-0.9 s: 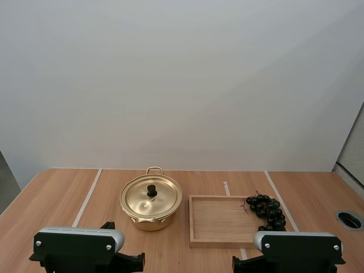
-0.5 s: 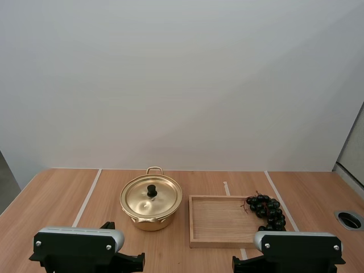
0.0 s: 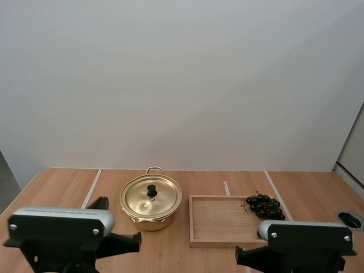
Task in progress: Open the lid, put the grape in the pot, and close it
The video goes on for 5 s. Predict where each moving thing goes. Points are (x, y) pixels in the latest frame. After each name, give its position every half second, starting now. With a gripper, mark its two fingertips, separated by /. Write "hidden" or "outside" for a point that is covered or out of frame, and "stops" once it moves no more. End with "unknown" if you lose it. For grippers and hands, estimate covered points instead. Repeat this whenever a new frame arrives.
gold pot lid with black knob: (151, 196) (151, 196) (151, 196) (151, 196) (151, 196) (150, 163) (138, 106) (128, 52) hidden hidden hidden
bunch of dark grapes: (267, 215) (267, 215) (267, 215) (267, 215) (267, 215) (267, 215) (267, 215) (261, 209) (218, 150) (160, 170) (152, 199)
left gripper: (104, 198)/(139, 241) (78, 165)/(122, 226) (130, 166)/(148, 200) (151, 181)/(164, 184) (152, 190)/(165, 188) (151, 160)/(165, 161) (144, 102)/(158, 121) (136, 41)/(150, 67) outside outside outside
right gripper: (270, 224)/(237, 255) (312, 168)/(271, 206) (279, 178)/(256, 202) (265, 181)/(249, 201) (268, 182)/(252, 202) (261, 183)/(245, 196) (266, 199)/(245, 202) (254, 197)/(239, 203) (215, 143)/(201, 157) (160, 168)/(148, 182) (144, 176)/(138, 191)

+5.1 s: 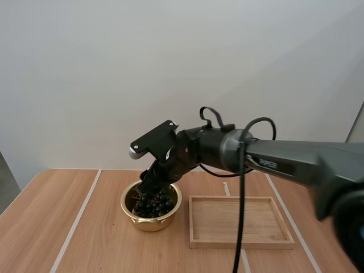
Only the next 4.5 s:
gold pot lid with black knob: hidden (138, 121) (145, 158) (150, 187) (151, 195) stops
left gripper: outside (143, 111)/(157, 123) (147, 152)/(160, 157) (153, 174)/(163, 180) (157, 166)/(163, 181) (130, 166)/(158, 201) (108, 162)/(147, 218) (107, 189)/(142, 240) (116, 219)/(148, 261) (118, 224)/(149, 265)
right gripper: (143, 175)/(138, 191) (211, 158)/(206, 198) (256, 158)/(251, 211) (270, 162)/(262, 216) (273, 163)/(263, 213) (270, 174)/(249, 218) (272, 169)/(244, 219) (265, 195)/(234, 242) (262, 230)/(233, 263) (262, 236)/(233, 267)

